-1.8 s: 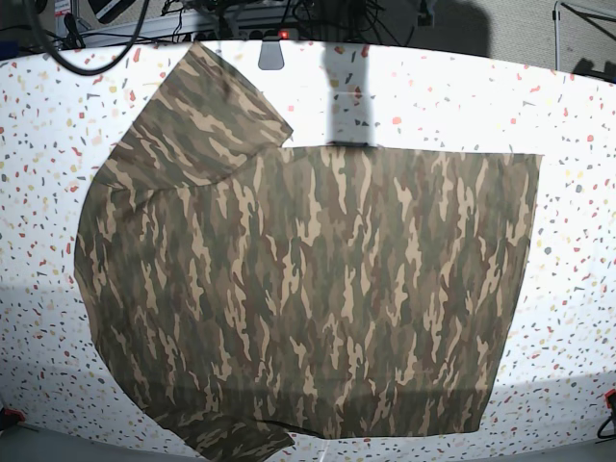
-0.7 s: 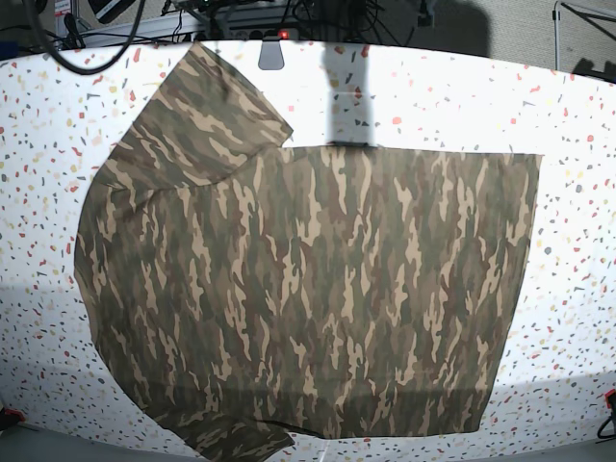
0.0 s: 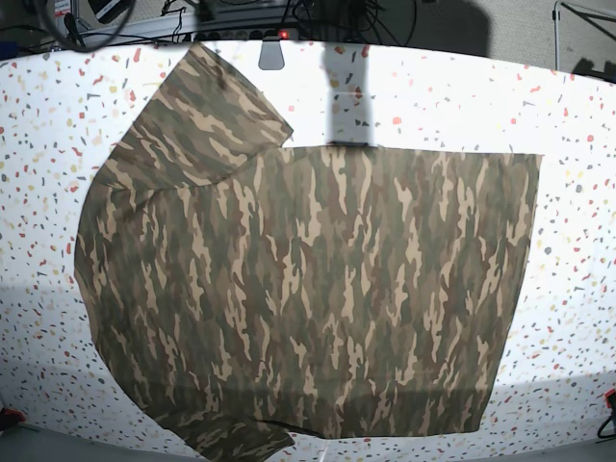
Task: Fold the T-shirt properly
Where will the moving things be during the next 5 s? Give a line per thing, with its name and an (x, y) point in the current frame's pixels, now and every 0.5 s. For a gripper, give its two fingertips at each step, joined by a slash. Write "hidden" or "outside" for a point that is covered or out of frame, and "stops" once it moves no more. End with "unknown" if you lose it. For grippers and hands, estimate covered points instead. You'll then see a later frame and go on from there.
robot's left gripper: outside outside outside (477, 21)/(473, 18) (512, 109)/(502, 97) (543, 154)/(532, 141) (527, 161)/(520, 147) (522, 169)/(517, 155) (529, 166)/(528, 164) (528, 166)/(528, 164) (522, 166)/(521, 164)
robot's right gripper: outside outside outside outside (154, 61)/(152, 64) (155, 75)/(141, 91) (153, 74)/(139, 89) (147, 80)/(132, 94) (145, 79)/(130, 93) (148, 85)/(131, 105) (133, 118)/(119, 138)

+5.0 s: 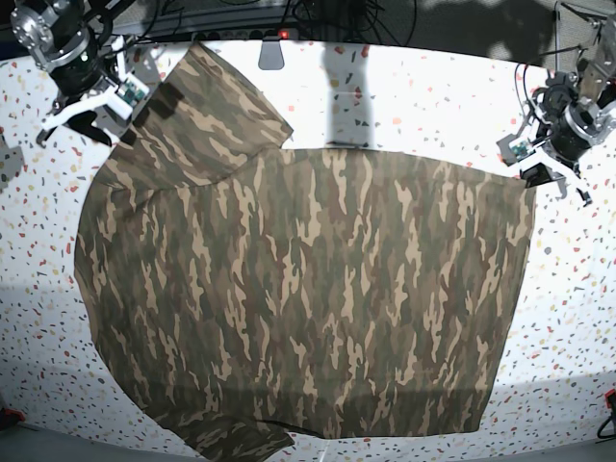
camouflage T-shirt: (287, 273) (287, 273) (287, 274) (287, 274) (289, 263) (291, 234) (294, 209) (293, 219) (292, 233) (291, 255) (291, 265)
robot's left gripper: (522, 166)/(521, 164) (522, 168)/(521, 166) (522, 168)/(521, 166) (525, 167)/(524, 165) (534, 164)/(533, 162) (552, 131)/(550, 129) (559, 103)/(557, 101) (558, 117)/(556, 115) (562, 162)/(560, 160) (562, 193)/(559, 192) (549, 209)/(547, 208)
robot's right gripper: (133, 118)/(119, 138) (151, 89)/(146, 109) (154, 92)/(150, 112) (169, 109)/(167, 121) (150, 111)/(150, 112) (135, 75)/(135, 76) (135, 36)/(134, 37) (125, 59)/(124, 60) (126, 129)/(125, 130) (117, 183)/(116, 184) (114, 218)/(113, 219)

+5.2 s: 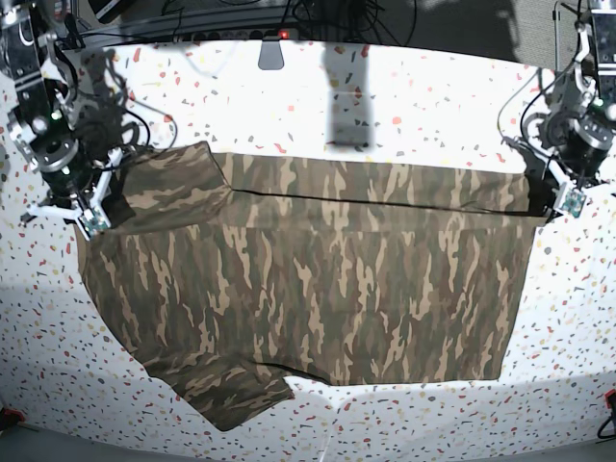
robot's left gripper: (547, 216)/(545, 215) (548, 231)/(546, 230) (543, 234)/(527, 228) (574, 239)/(556, 229) (543, 183)/(531, 164) (537, 190)/(526, 173) (526, 173)/(518, 155) (535, 173)/(529, 156) (534, 170)/(533, 168) stops
robot's right gripper: (115, 229)/(114, 230) (141, 241)/(140, 242) (137, 236)/(134, 238) (129, 238)/(111, 255) (144, 213)/(127, 233) (150, 193)/(133, 212) (155, 194)/(137, 214) (158, 194)/(140, 213) (179, 189)/(161, 210) (161, 155)/(146, 178) (138, 131)/(125, 153)

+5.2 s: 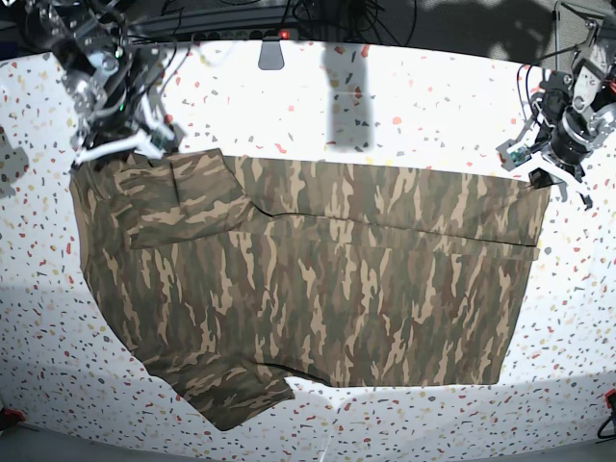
camouflage T-shirt: (293, 271) (294, 270) (295, 252) (293, 210) (282, 182) stops
robot's left gripper: (537, 170)/(536, 168) (537, 171)/(536, 169) (553, 153)/(552, 152) (548, 109)/(547, 108) (538, 87)/(538, 85) (549, 90)/(539, 66) (574, 204)/(552, 184) (588, 266)/(570, 262) (544, 297)/(526, 297) (507, 290)/(490, 289) (493, 286)/(477, 284)
robot's right gripper: (130, 138)/(117, 159) (119, 151)/(110, 165) (113, 139)/(113, 140) (87, 92)/(87, 93) (74, 63)/(73, 63) (88, 47)/(71, 64) (101, 114)/(78, 128) (120, 222)/(96, 229) (129, 287)/(109, 291) (140, 312)/(120, 316) (140, 314)/(121, 319)

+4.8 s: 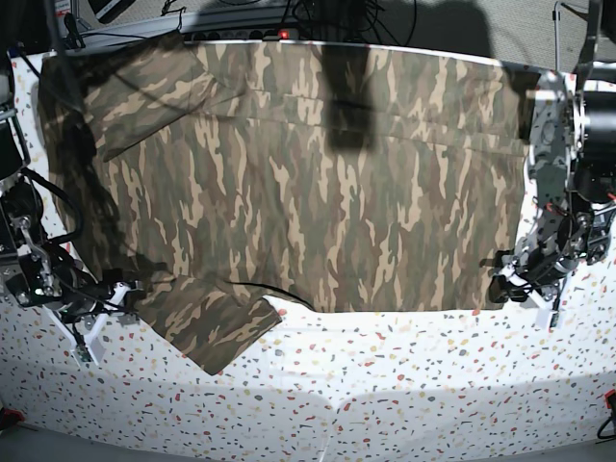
robot's left gripper: (498, 286)/(482, 285) (491, 282)/(476, 281) (478, 280)/(477, 280) stops
robot's right gripper: (140, 313)/(120, 318) (139, 336)/(119, 341) (141, 348)/(122, 353) (157, 352)/(137, 358) (139, 321)/(120, 326) (146, 287)/(128, 293) (140, 283)/(133, 286) (139, 310)/(117, 319) (133, 289)/(111, 299) (153, 268)/(132, 274) (142, 279)/(134, 279)

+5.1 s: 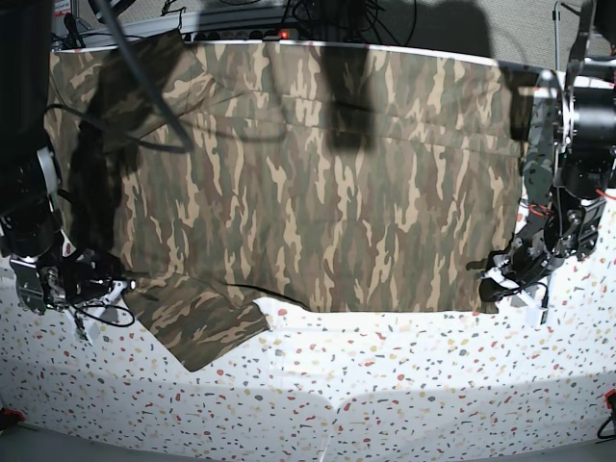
camouflage T-shirt: (274, 181) (272, 183) (269, 194) (259, 199) (261, 202) (268, 199) (267, 188) (267, 168) (267, 157) (265, 151) (266, 149)
robot's left gripper: (473, 281)/(472, 281) (475, 295)/(474, 295) (466, 327)/(466, 327) (474, 305)/(473, 304) (484, 299)/(483, 299) (482, 292)/(481, 292) (471, 276)/(470, 276) (508, 247)/(507, 247) (511, 218)/(510, 217) (507, 197)/(506, 197) (523, 190)/(499, 182)
robot's right gripper: (136, 278)/(133, 278) (118, 303)/(117, 303) (120, 318)/(119, 318) (91, 329)/(90, 329) (117, 341)/(116, 341) (112, 296)/(111, 296) (93, 263)/(92, 263) (71, 234)/(70, 234) (56, 201)/(55, 201) (58, 180)/(57, 180) (80, 164)/(56, 163)

